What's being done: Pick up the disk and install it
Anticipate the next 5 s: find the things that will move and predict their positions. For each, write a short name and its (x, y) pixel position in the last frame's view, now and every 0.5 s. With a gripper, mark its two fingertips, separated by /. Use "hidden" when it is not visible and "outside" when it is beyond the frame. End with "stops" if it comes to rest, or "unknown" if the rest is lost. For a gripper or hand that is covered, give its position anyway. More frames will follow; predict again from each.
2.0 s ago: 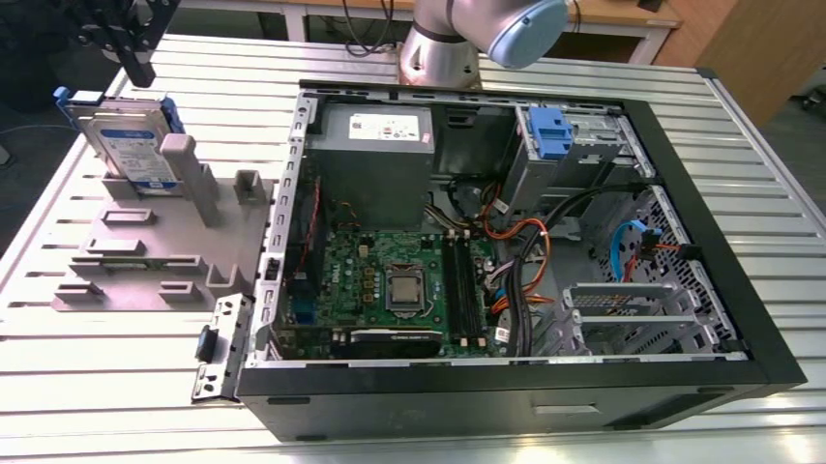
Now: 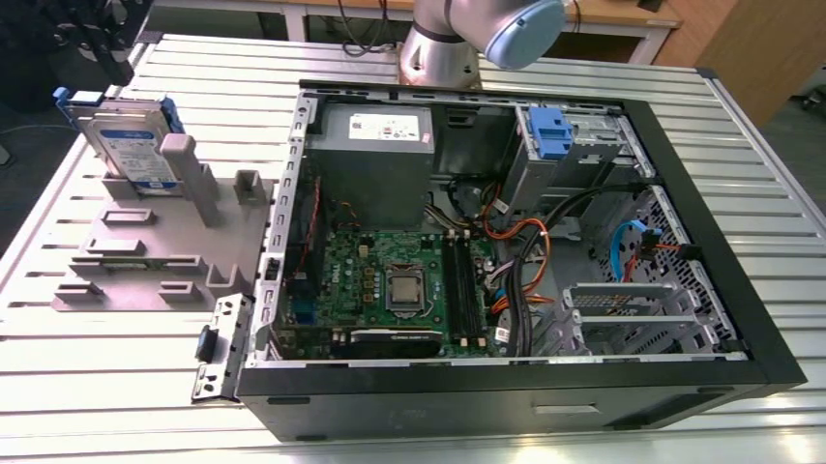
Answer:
gripper: (126, 79)/(125, 79) (111, 79)/(110, 79) (101, 79)/(101, 79) (90, 80)/(89, 80) (79, 81)/(78, 81) stops

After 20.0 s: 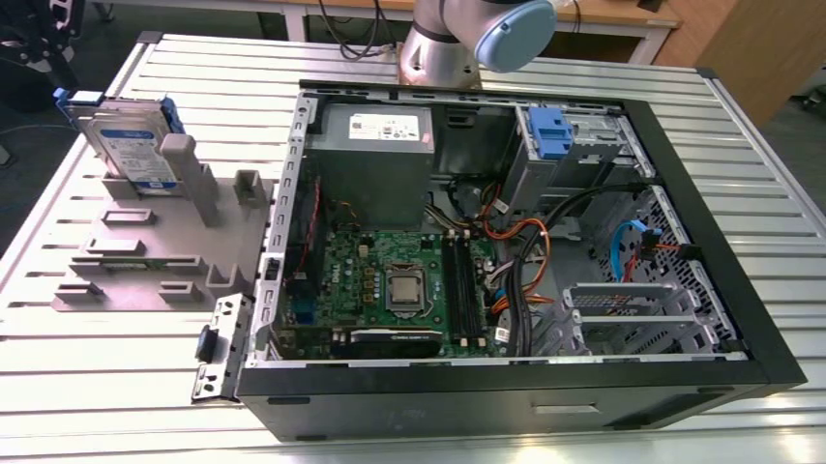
gripper: (70, 85)/(69, 85) (71, 85)/(71, 85) (77, 85)/(76, 85) (80, 87)/(79, 87) (81, 89)/(81, 89) (82, 90)/(81, 90) (87, 84)/(76, 95) (91, 79)/(72, 100) (92, 77)/(68, 105) (91, 80)/(70, 109) (94, 82)/(75, 111)

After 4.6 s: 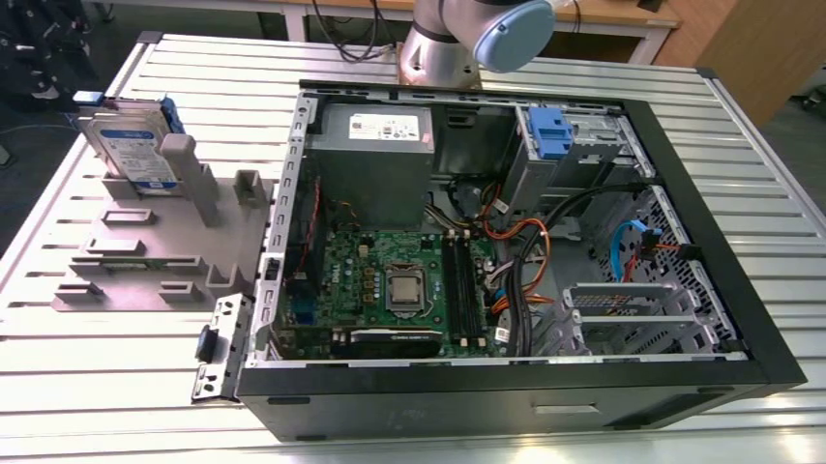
gripper: (91, 81)/(71, 110) (95, 83)/(76, 112) (94, 86)/(78, 111) (95, 87)/(79, 112) (95, 89)/(80, 114) (97, 91)/(81, 116) (99, 94)/(84, 118) stops

